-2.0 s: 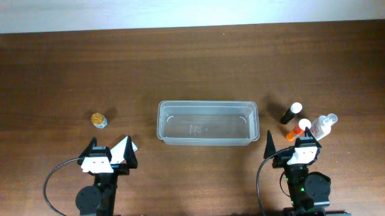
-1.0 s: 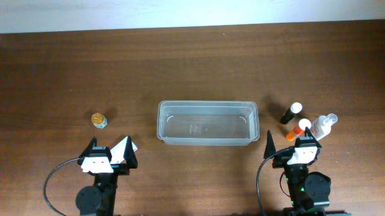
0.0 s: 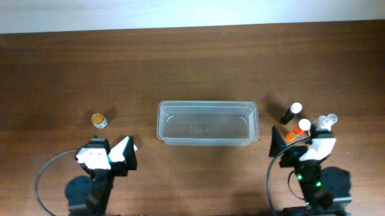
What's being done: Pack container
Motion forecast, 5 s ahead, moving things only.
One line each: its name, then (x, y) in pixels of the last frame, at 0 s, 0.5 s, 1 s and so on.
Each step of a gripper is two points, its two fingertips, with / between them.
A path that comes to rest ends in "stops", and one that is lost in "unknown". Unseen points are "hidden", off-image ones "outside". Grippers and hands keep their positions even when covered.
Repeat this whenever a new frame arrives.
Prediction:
orange tube with white cap: (298, 130) (298, 130) (298, 130) (297, 127) (295, 124) (294, 121) (277, 118) (261, 115) (248, 113) stops
robot's right gripper: (275, 126)/(308, 125) (290, 114)/(323, 122) (288, 123)/(317, 134) (290, 129)/(305, 135) (295, 130)/(302, 132) (296, 120)/(302, 122) (254, 109)/(261, 108) (243, 108)/(249, 107) (243, 105)/(253, 104) (242, 105)/(256, 103) (283, 84)/(305, 87)

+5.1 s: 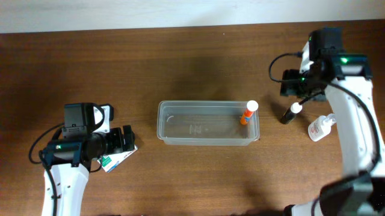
dark bottle with white cap: (291, 113) (291, 113) (291, 113) (291, 113) (291, 113) (285, 116) (269, 121) (253, 127) (251, 128) stops
robot's right gripper: (282, 91)/(304, 95) (289, 102)/(309, 108) (287, 105)/(305, 110) (287, 108)/(302, 112) (291, 109)/(298, 111) (291, 110)/(295, 111) (279, 115)/(284, 115) (254, 125)/(258, 124) (247, 130)/(255, 129) (250, 107)/(268, 104) (323, 101)/(347, 113)

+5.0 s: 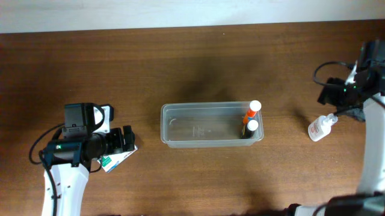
white bottle with clear cap: (322, 127) (322, 127) (317, 125) (292, 115) (248, 112) (244, 114) (240, 115) (237, 116) stops
robot's left gripper: (104, 142)/(133, 137) (104, 142)/(133, 137) (104, 142)/(133, 137) (104, 142)/(133, 137) (104, 142)/(133, 137) (104, 142)/(133, 137) (104, 142)/(133, 137) (104, 142)/(133, 137) (98, 134)/(127, 125) (81, 126)/(106, 112) (96, 125)/(103, 121)
robot's right gripper: (323, 101)/(347, 113) (318, 116)/(333, 124) (321, 120)/(325, 122) (292, 110)/(297, 110) (247, 104)/(252, 103) (238, 105)/(242, 104) (235, 106)/(244, 105) (237, 86)/(254, 85) (304, 99)/(328, 108) (294, 111)/(317, 120) (294, 111)/(317, 120)

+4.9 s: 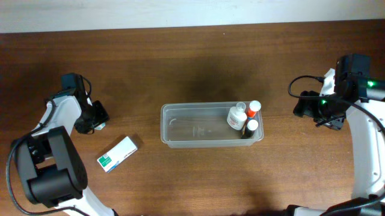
small jar with gold lid: (98, 122) (105, 121) (169, 128) hidden hidden (213, 132) stops
white and green box: (117, 154) (117, 154) hidden (117, 154) (117, 154) (117, 154) (120, 152) (123, 150) (126, 147) (163, 134) (191, 126)
robot's left gripper: (93, 127)/(106, 119) (103, 123)/(111, 118) (185, 109)/(196, 110) (210, 125)/(224, 126) (160, 109)/(192, 109) (102, 138)/(135, 136) (111, 148)/(139, 147) (116, 153)/(139, 152) (123, 151)/(130, 151) (176, 102)/(184, 106) (186, 110)/(205, 129)

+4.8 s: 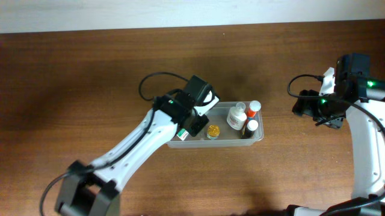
robot's left gripper: (192, 114)/(199, 120) (172, 98)/(198, 115) (95, 94)/(130, 89) (82, 142)/(118, 134) (87, 172)/(122, 165) (88, 175)/(122, 168) (88, 175)/(122, 168) (88, 175)/(122, 168) (88, 175)/(122, 168) (92, 146)/(125, 142) (113, 135)/(145, 141)
robot's right gripper: (293, 110)/(316, 118) (291, 110)/(314, 117) (260, 98)/(290, 98) (272, 126)/(306, 126) (271, 148)/(304, 149) (277, 148)/(309, 150) (267, 134)/(298, 130) stops

